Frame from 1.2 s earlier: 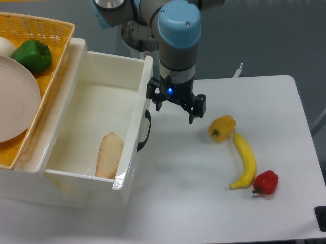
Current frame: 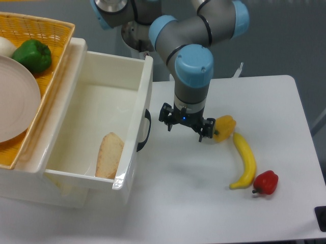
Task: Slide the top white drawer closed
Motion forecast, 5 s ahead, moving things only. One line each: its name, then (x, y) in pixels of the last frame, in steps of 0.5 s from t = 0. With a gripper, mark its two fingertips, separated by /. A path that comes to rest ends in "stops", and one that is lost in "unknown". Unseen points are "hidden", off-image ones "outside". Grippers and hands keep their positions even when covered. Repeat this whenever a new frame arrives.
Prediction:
white drawer with black handle: (99, 125) (99, 125) (99, 125) (99, 125) (99, 125) (99, 125) (98, 123) (95, 123) (88, 122) (81, 121) (74, 120)
slice of bread: (110, 156) (110, 156) (110, 156) (110, 156) (110, 156) (110, 156) (108, 154) (105, 153) (98, 152) (90, 152) (83, 151)
gripper: (200, 138)/(172, 129) (201, 142)/(173, 134) (198, 148)/(171, 140) (193, 152)/(166, 144) (187, 153)/(161, 145) (184, 154)/(158, 146) (177, 154)/(151, 145) (175, 154)/(149, 144) (170, 150)/(144, 140) (164, 151)/(138, 141) (156, 152)/(131, 141)

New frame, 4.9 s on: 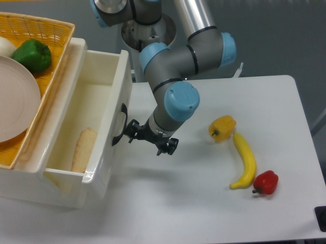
white drawer with black handle: (76, 120) (67, 119) (59, 117) (55, 117) (51, 116) (49, 116) (47, 116) (45, 115) (44, 115) stops
slice of bread: (85, 151) (76, 150) (67, 149) (62, 148) (60, 147) hidden hidden hidden hidden hidden hidden
gripper: (158, 152)/(132, 141) (148, 153)/(122, 141) (140, 154)/(115, 141) (136, 154)/(111, 140) (134, 154)/(109, 140) (132, 154)/(107, 139) (129, 153)/(104, 139) (128, 153)/(102, 139) (125, 153)/(99, 140) (129, 155)/(103, 142) (161, 157)/(135, 143)

